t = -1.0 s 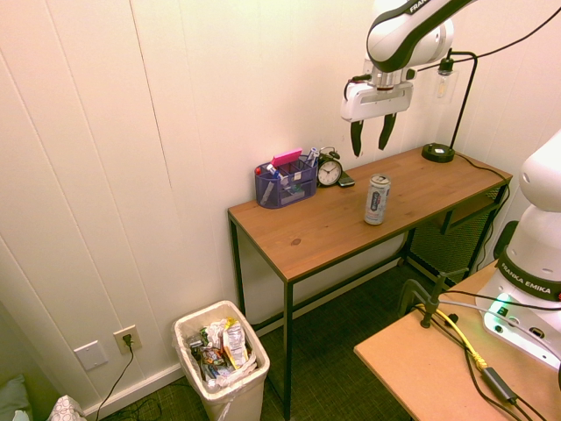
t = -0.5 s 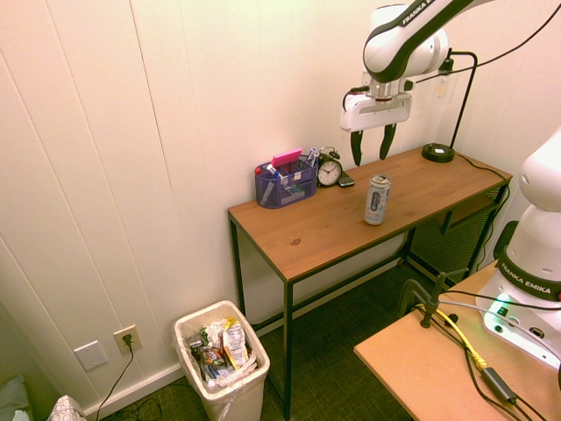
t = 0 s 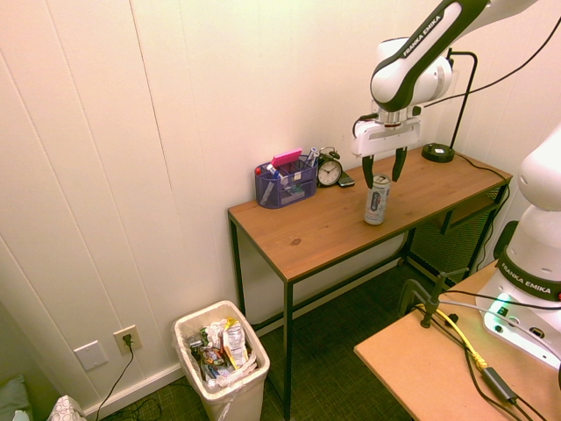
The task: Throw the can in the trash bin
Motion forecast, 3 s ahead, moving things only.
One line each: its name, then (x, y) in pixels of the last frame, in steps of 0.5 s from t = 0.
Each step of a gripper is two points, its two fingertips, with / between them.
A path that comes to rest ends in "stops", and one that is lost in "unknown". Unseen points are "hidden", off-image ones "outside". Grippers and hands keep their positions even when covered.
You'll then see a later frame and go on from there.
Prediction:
silver drink can: (377, 200) (377, 200) (377, 200) (359, 185) (296, 155) (231, 188) (239, 303)
robot gripper: (370, 188)/(394, 182) (366, 195)/(390, 189) (369, 196)/(388, 190) (353, 181)/(371, 175) (290, 150)/(310, 143) (223, 186)/(243, 175) (205, 196)/(231, 182)

